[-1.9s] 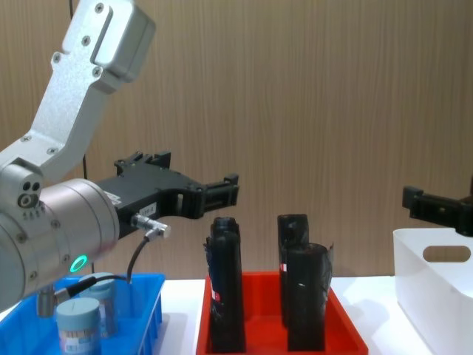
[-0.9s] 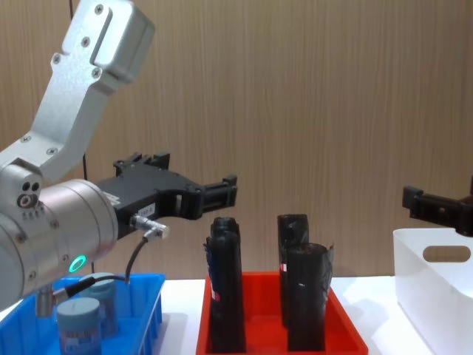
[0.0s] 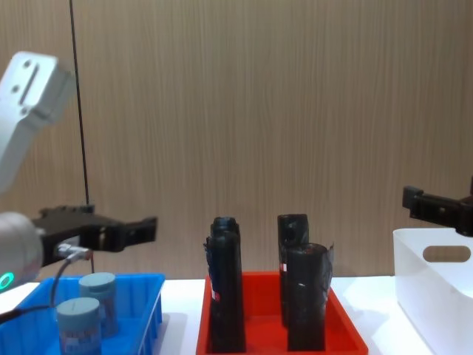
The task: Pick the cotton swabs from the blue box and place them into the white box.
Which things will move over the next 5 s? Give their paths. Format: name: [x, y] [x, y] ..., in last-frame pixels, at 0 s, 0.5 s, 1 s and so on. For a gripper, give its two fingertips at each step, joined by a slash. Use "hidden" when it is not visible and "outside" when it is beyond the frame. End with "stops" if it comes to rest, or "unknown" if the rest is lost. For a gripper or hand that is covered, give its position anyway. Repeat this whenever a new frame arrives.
clear swab jar with light blue lid: [80, 335] [80, 335] [80, 335] [80, 335] [80, 335] [80, 330] [85, 305] [105, 260] [137, 218] [172, 200] [207, 199]
left gripper: [89, 212]/[152, 226] [46, 260]/[106, 266] [43, 286]/[100, 290] [46, 304]/[98, 309] [59, 305]/[99, 311] [68, 301]/[98, 307] [73, 277]/[102, 282] [89, 235]/[120, 240] [116, 194]/[149, 199] [153, 174]/[182, 179] [187, 169]/[211, 176]

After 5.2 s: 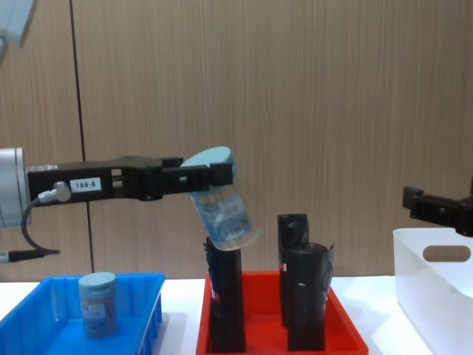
clear swab jar with light blue lid: [220, 198] [231, 204] stops
left gripper: [201, 167]/[222, 175] [211, 172]/[231, 178] [212, 172]/[232, 180] stops
right gripper: [410, 197]/[472, 185] [410, 197]/[472, 185] [406, 195]/[471, 183] [382, 182]/[442, 168] [347, 175]/[398, 158] [289, 202]/[333, 179] [262, 212]/[304, 189] [246, 223]/[286, 199] [231, 237]/[272, 209] [226, 239]/[267, 211] [228, 242]/[259, 218]

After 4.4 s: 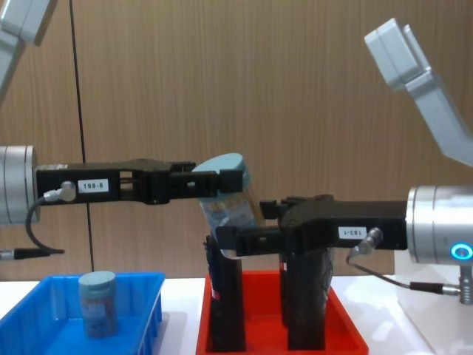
clear swab jar with light blue lid: [231, 206] [231, 205] [231, 203] [264, 191] [305, 176] [345, 161] [423, 153] [464, 186] hidden hidden hidden
left gripper: [212, 173]/[232, 180] [210, 172]/[233, 181] [208, 171]/[234, 182] [208, 171]/[234, 183] [208, 171]/[234, 183] [208, 171]/[234, 183] [208, 171]/[234, 183] [208, 171]/[234, 183] [208, 171]/[234, 183] [208, 175]/[237, 188] [208, 183]/[246, 200]
right gripper: [225, 238]/[268, 210] [227, 241]/[261, 216] [229, 244]/[253, 223] [260, 231]/[283, 213] [298, 214]/[322, 200] [336, 197]/[361, 186] [409, 186]/[441, 177] [469, 214]/[472, 201] outside outside [456, 237]/[472, 224]

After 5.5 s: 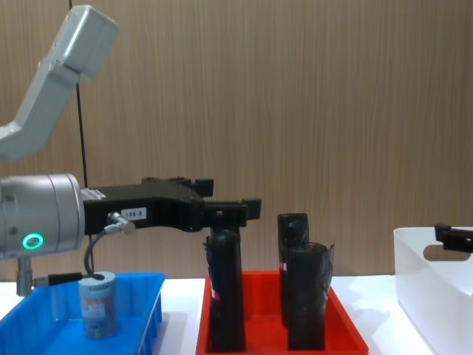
left gripper: [205, 188]/[253, 209] [198, 185]/[251, 207] [187, 177]/[247, 201] [171, 165]/[237, 189] [165, 160]/[233, 183] stops
right gripper: [442, 233]/[472, 220] [423, 217]/[472, 204] [410, 199]/[472, 186] [410, 197]/[472, 185] [410, 197]/[472, 185] [410, 197]/[472, 185] [406, 208]/[470, 197] [382, 235]/[439, 220] [357, 262]/[409, 242] [334, 267]/[382, 248] [311, 267]/[356, 249]

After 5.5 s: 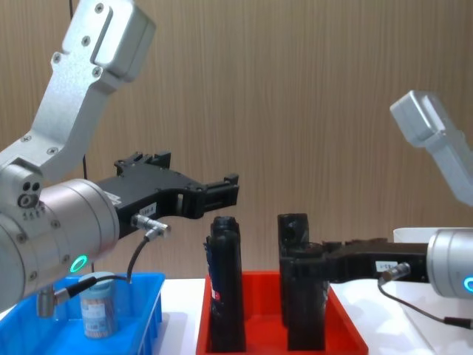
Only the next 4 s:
black garbage bag roll: [307, 307] [306, 307] [302, 306] [306, 279] [341, 203] [407, 173] [457, 178] [472, 235] [467, 266]
right gripper: [287, 268]/[330, 250] [280, 265]/[319, 251] [280, 261]/[308, 251] [287, 226]/[311, 217] [324, 152]/[350, 144] [391, 123]/[418, 117] [444, 128]/[462, 122] [465, 155]/[472, 147] [468, 168]/[472, 159]

